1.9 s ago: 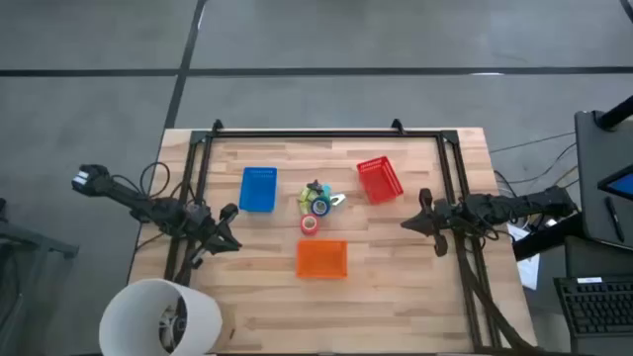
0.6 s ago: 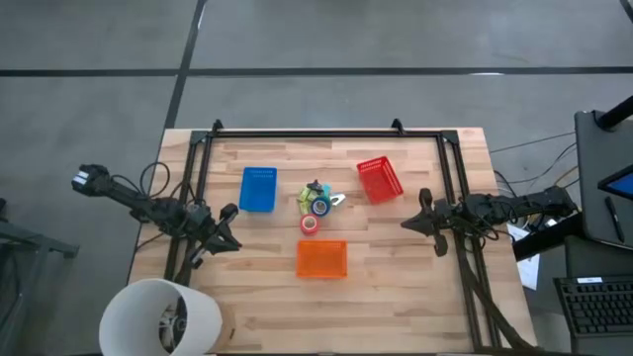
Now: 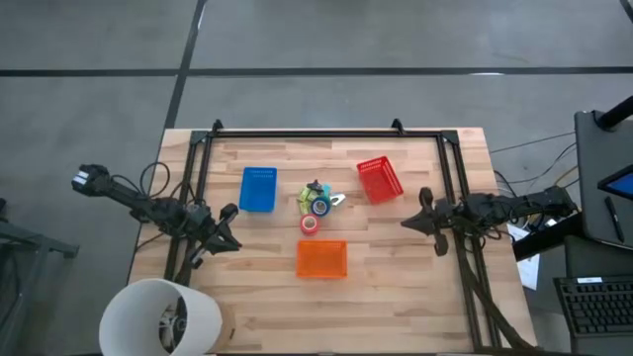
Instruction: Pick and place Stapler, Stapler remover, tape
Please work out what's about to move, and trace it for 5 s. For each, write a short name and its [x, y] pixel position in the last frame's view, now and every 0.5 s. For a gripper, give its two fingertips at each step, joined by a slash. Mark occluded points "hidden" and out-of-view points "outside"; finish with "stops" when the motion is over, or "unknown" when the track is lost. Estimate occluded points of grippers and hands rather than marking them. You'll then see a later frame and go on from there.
robot's right gripper: [402, 224]/[402, 224] [411, 211]/[411, 211] [377, 208]/[377, 206] [332, 204]/[337, 193] [316, 207]/[321, 196] [320, 201]/[325, 191] [322, 202]/[326, 192] [322, 204]/[327, 194] [322, 203]/[326, 195] [323, 203]/[326, 199] [320, 198]/[322, 196]

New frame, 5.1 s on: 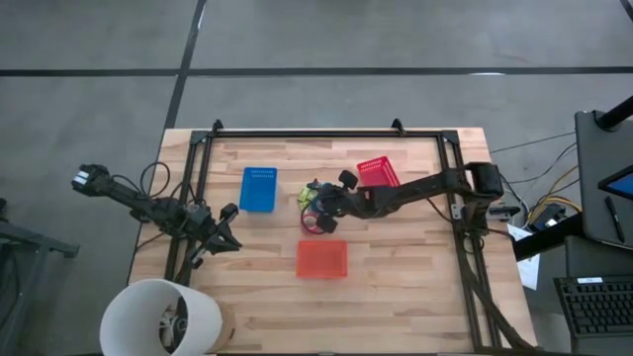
blue tape roll: [322, 205] hidden hidden hidden hidden hidden [378, 175] stops
robot's right gripper: [321, 197]/[322, 195] [348, 182]/[350, 180] [376, 169]/[378, 167] [377, 173]/[380, 172] [375, 172]/[381, 168] [368, 169]/[377, 163] [324, 210]/[327, 200] [312, 227]/[313, 218] [310, 232]/[310, 224] [313, 229]/[313, 226] [319, 217]/[319, 216]

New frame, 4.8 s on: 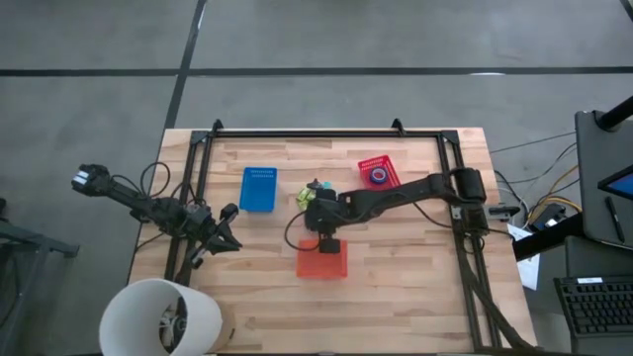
robot's right gripper: [315, 225]/[314, 224] [335, 205]/[335, 204] [367, 192]/[367, 191] [379, 188]/[379, 187] [378, 193]/[379, 192] [376, 193]/[379, 190] [375, 192]/[379, 188] [355, 191]/[357, 188] [332, 200]/[336, 193] [323, 200]/[326, 192] [323, 200]/[325, 195]

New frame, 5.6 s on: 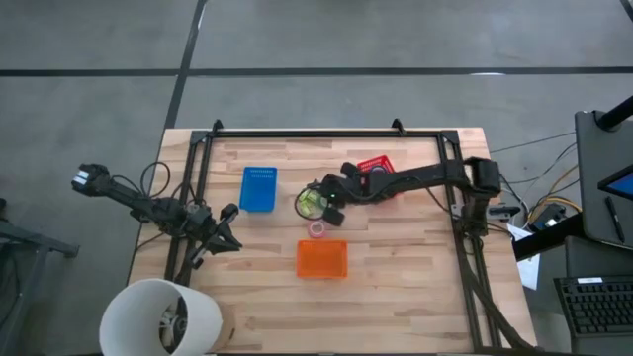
green tape roll: [325, 201] hidden hidden hidden hidden hidden hidden hidden [385, 189] [388, 190] hidden
robot's right gripper: [330, 195]/[330, 194] [367, 181]/[367, 180] [387, 178]/[389, 177] [390, 183]/[391, 182] [390, 183]/[391, 182] [383, 182]/[388, 178] [380, 177]/[385, 172] [377, 174]/[378, 173] [379, 180]/[379, 180] [378, 178]/[378, 178] [341, 190]/[342, 189]

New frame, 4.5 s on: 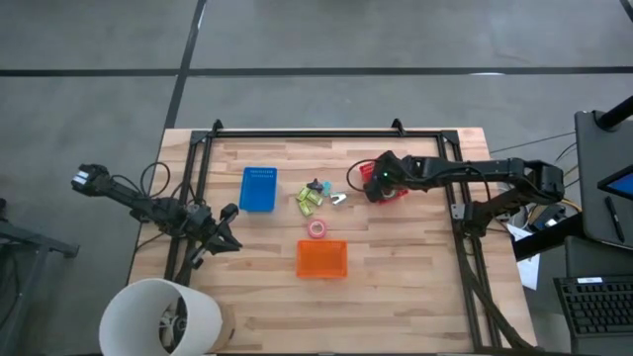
robot's right gripper: [378, 178]/[378, 178] [341, 190]/[342, 189] [326, 212]/[331, 204] [318, 220]/[323, 210] [318, 226]/[323, 217] [319, 227]/[322, 220] [320, 225]/[321, 223] [321, 223]/[322, 220] [329, 210]/[330, 208] [340, 199]/[342, 196] [353, 185]/[354, 182]

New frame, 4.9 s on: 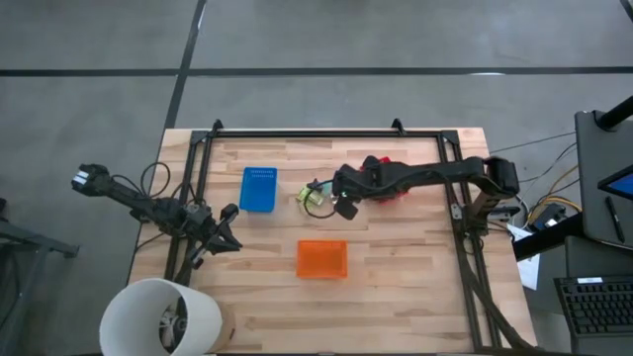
robot's right gripper: [350, 187]/[352, 185] [370, 169]/[372, 167] [372, 165]/[374, 163] [380, 169]/[382, 167] [382, 168]/[384, 166] [381, 169]/[385, 166] [376, 168]/[384, 162] [367, 162]/[375, 155] [350, 170]/[358, 162] [331, 180]/[337, 171] [326, 190]/[331, 180]

